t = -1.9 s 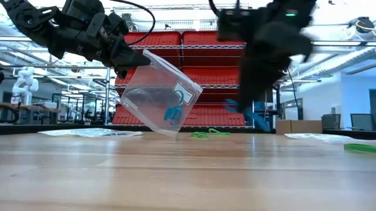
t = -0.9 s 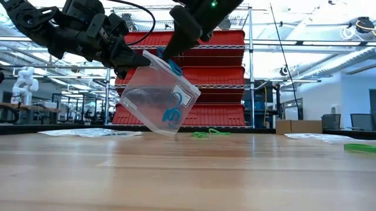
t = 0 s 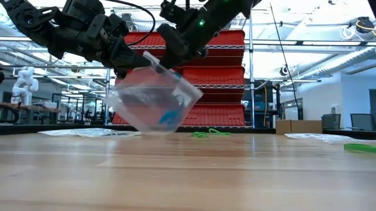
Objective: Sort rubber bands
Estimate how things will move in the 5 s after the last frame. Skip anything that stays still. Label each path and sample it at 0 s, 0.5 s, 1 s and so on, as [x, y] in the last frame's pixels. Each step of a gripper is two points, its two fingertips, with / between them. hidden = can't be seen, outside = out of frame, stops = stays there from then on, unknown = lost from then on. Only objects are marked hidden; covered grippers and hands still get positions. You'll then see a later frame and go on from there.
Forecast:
clear zip bag: [154, 97] [160, 94] [146, 101] [136, 110] [140, 132] [128, 141] [134, 141] [164, 144] [164, 144] [162, 144] [159, 144]
blue rubber band: [170, 73] [166, 90] [153, 109] [146, 126] [156, 137] [151, 141] [156, 141] [161, 144] [161, 144] [158, 143] [156, 144]
blue rubber band: [171, 116] [174, 114] [166, 123] [161, 131] [167, 139] [166, 141] [167, 141] [169, 146] [169, 146] [165, 146] [155, 146]
robot's left gripper: [150, 64]/[150, 64] [149, 62]/[149, 62] [139, 76]/[139, 76] [113, 70]/[110, 68] [108, 58]/[88, 39] [97, 96]/[78, 87] [73, 148]/[66, 148] [105, 129]/[104, 129] [99, 88]/[98, 88] [131, 101]/[131, 101] [131, 134]/[131, 134]
robot's right gripper: [159, 70]/[161, 70] [163, 46]/[167, 46] [213, 73]/[212, 73] [250, 130]/[250, 130] [250, 115]/[250, 115] [195, 110]/[195, 110] [192, 128]/[192, 128] [221, 140]/[221, 140] [187, 117]/[187, 117] [209, 140]/[209, 140] [219, 122]/[219, 122]

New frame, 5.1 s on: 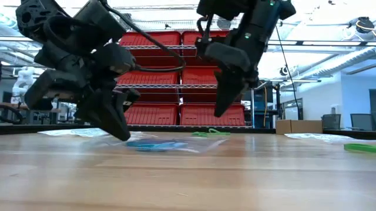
clear zip bag: [159, 144] [157, 143] [111, 143] [80, 143] [105, 141] [94, 140] [75, 140] stops
clear zip bag: [328, 138] [328, 138] [328, 138] [328, 138] [328, 138] [328, 138] [328, 138] [328, 138] [327, 133] [324, 121] [299, 108]
blue rubber band: [155, 145] [149, 144] [94, 144] [58, 142] [90, 139] [80, 139] [61, 139] stops
blue rubber band: [153, 147] [144, 145] [91, 145] [57, 144] [87, 141] [78, 141] [60, 141] stops
robot's left gripper: [128, 139]/[128, 139] [129, 128]/[128, 128] [102, 91]/[102, 91] [64, 147]/[64, 147] [101, 113]/[101, 113] [133, 145]/[132, 145] [103, 122]/[102, 122] [135, 82]/[134, 82] [147, 77]/[147, 77] [160, 76]/[159, 76] [165, 61]/[164, 61]
robot's right gripper: [218, 115]/[218, 115] [224, 140]/[224, 140] [194, 130]/[194, 130] [215, 130]/[215, 130] [220, 109]/[220, 109] [236, 113]/[236, 113] [277, 84]/[277, 84] outside/[373, 141] [362, 145]/[354, 136] [335, 131]/[335, 130] [285, 66]/[285, 66]

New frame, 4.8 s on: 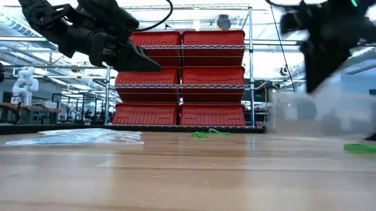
clear zip bag: [322, 114] [266, 98] [232, 89] [230, 88] [229, 88] [227, 89] [225, 91] [224, 91] [222, 89] [218, 87] [214, 89]
robot's left gripper: [161, 71]/[161, 71] [171, 44]/[167, 40] [193, 45]/[190, 40] [204, 52]/[201, 47] [204, 46]/[204, 45] [203, 49]/[203, 49] [203, 51]/[203, 51] [203, 51]/[203, 51] [202, 48]/[202, 48] [200, 43]/[200, 43] [197, 49]/[197, 49]
robot's right gripper: [309, 94]/[309, 94] [247, 51]/[247, 51] [233, 48]/[233, 48] [232, 47]/[232, 47] [231, 46]/[231, 46] [216, 39]/[217, 43] [205, 43]/[207, 47] [209, 50]/[209, 50] [238, 64]/[238, 64] [270, 70]/[270, 71] [259, 64]/[260, 66]

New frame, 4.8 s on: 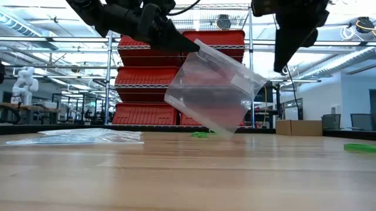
clear zip bag: [215, 89] [214, 89] [211, 90] [214, 90] [214, 91] [210, 90] [206, 94] [200, 88] [200, 88] [178, 78] [201, 87]
robot's left gripper: [198, 49]/[198, 49] [197, 50]/[197, 50] [197, 51]/[197, 51] [196, 52]/[196, 52] [196, 52]/[196, 52] [196, 53]/[196, 53] [194, 58]/[194, 58] [196, 54]/[196, 54] [198, 51]/[198, 51] [199, 46]/[199, 46] [197, 52]/[197, 52]
robot's right gripper: [278, 66]/[278, 70] [237, 63]/[237, 63] [224, 58]/[224, 58] [227, 56]/[227, 56] [222, 63]/[222, 63] [214, 78]/[214, 78] [209, 82]/[210, 82] [195, 66]/[201, 69] [194, 74]/[195, 74] [185, 76]/[190, 79] [196, 54]/[200, 64]

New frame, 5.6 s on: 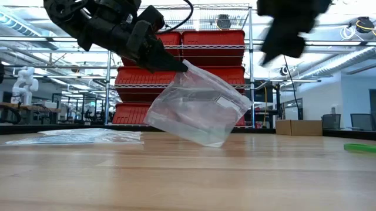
clear zip bag: [198, 105] [200, 104] [200, 104] [200, 104] [200, 104] [199, 102] [197, 97] [191, 84] [167, 76] [164, 80] [161, 83]
green rubber band: [362, 148] [362, 148] [362, 148] [341, 138] [252, 88] [213, 75] [203, 86] [192, 97] [179, 89] [176, 94] [174, 98]
robot's left gripper: [187, 70]/[187, 70] [188, 66]/[188, 66] [188, 66]/[188, 66] [188, 66]/[188, 66] [188, 66]/[188, 66] [188, 65]/[188, 65] [189, 61]/[189, 61] [173, 51]/[173, 51] [147, 45]/[147, 45] [145, 48]/[145, 48] [145, 50]/[145, 50]
robot's right gripper: [258, 50]/[259, 64] [360, 125]/[366, 126] [371, 165]/outside [358, 151]/[359, 151] [242, 78]/[242, 78] [204, 76]/[204, 76] [200, 74]/[203, 77] [213, 58]/[216, 61] [224, 104]/[228, 102] [221, 128]/[226, 127] [220, 135]/[223, 134]

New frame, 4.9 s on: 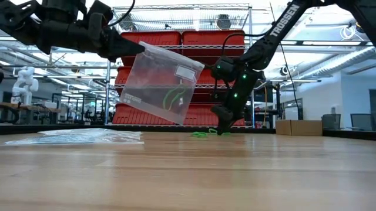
clear zip bag: [162, 83] [161, 83] [159, 88] [158, 85] [158, 82] [157, 78] [162, 79] [157, 84] [155, 84] [153, 83] [152, 88]
green rubber band: [175, 98] [174, 98] [172, 103] [172, 100] [172, 98] [176, 96] [174, 97] [169, 100] [168, 100] [167, 100] [165, 105]
green rubber band: [219, 132] [227, 128] [211, 64] [198, 62] [185, 59] [175, 57] [167, 81] [161, 96] [159, 97] [157, 97] [155, 102]
green rubber band: [200, 135] [200, 135] [200, 135] [200, 135] [200, 135] [200, 135] [200, 135] [200, 135] [200, 135] [200, 135] [195, 88]
robot's right gripper: [219, 135]/[224, 133] [225, 125]/[225, 125] [211, 59]/[211, 59] [186, 29]/[186, 29] [170, 39]/[170, 39] [171, 45]/[172, 46] [169, 39]/[171, 42] [217, 82]/[219, 84] [198, 121]/[207, 123] [188, 137]/[195, 136] [193, 105]/[193, 105]

